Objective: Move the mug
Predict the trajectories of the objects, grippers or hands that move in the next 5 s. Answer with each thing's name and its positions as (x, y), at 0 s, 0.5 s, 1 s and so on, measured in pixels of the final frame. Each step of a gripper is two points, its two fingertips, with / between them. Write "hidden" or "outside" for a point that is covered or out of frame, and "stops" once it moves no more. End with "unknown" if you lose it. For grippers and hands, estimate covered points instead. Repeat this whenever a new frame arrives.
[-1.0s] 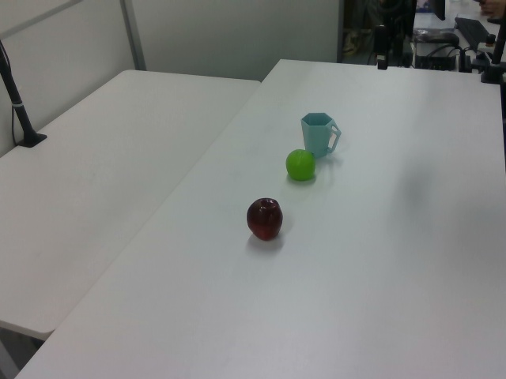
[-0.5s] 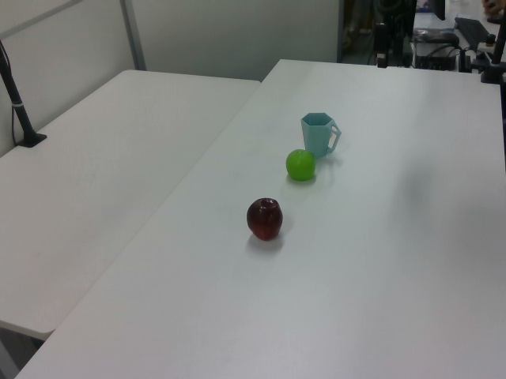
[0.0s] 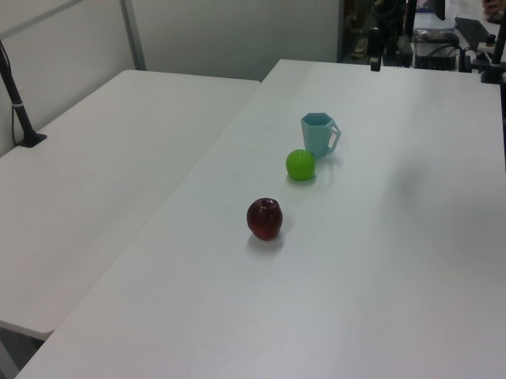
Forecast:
teal hexagonal mug: (319, 134) (319, 134) (319, 134) (319, 134) (319, 134) (318, 133) (317, 127) (333, 123) (360, 144) (369, 159) (371, 162)
robot gripper: (375, 71)/(391, 57) (348, 101)/(365, 85) (335, 128)/(353, 112) (330, 136)/(347, 120) (330, 142)/(343, 130) (334, 141)/(340, 135) (333, 134)/(339, 129) (352, 129)/(357, 124) (381, 149)/(386, 143) (392, 162)/(396, 156) (388, 162)/(395, 147)

